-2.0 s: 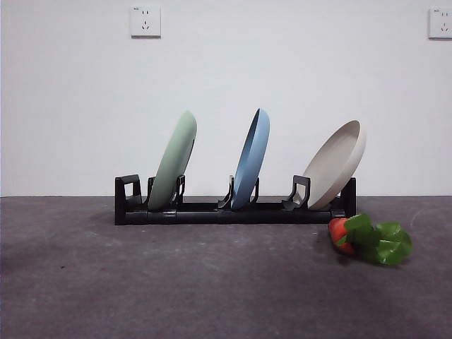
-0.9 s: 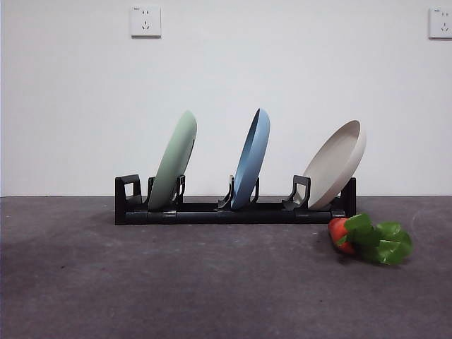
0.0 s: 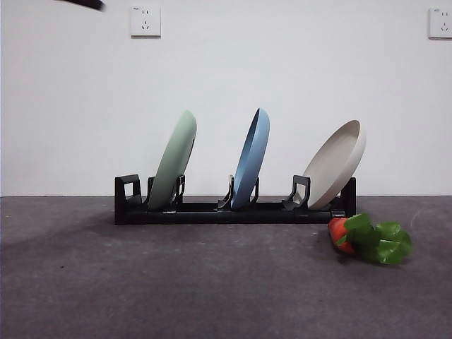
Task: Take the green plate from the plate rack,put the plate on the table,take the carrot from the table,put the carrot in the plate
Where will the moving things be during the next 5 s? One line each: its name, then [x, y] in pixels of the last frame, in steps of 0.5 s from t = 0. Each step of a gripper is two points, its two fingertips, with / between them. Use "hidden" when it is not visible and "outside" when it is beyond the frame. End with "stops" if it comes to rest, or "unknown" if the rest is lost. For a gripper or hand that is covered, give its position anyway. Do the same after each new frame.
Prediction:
green plate: [172, 160] [172, 160] [172, 160] [174, 159] [174, 141] [170, 73] [162, 40] [188, 153] [215, 242] [217, 248] [217, 249]
left gripper: [104, 8]/[143, 0] [163, 116]/[205, 106] [174, 138]/[195, 136] [185, 135]/[192, 137] [184, 114]/[192, 115] [186, 69]/[194, 69] outside [206, 158]/[204, 147] [220, 274]/[217, 252] [226, 220]/[231, 191] [218, 16]/[258, 18]

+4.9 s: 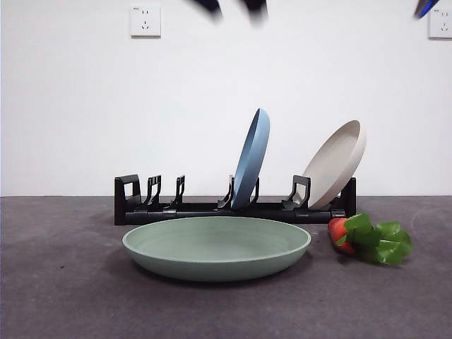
carrot with green leaves: [369, 239] [369, 239] [369, 239] [369, 238] [324, 153] [231, 233] [226, 242] stops
right gripper: [417, 18]/[451, 39] [320, 180]/[391, 194] [328, 239]/[384, 232] [338, 245]/[374, 232] [294, 154]/[333, 144] [195, 240]/[239, 227] [192, 221]/[252, 214] [208, 85]/[294, 118] outside outside outside

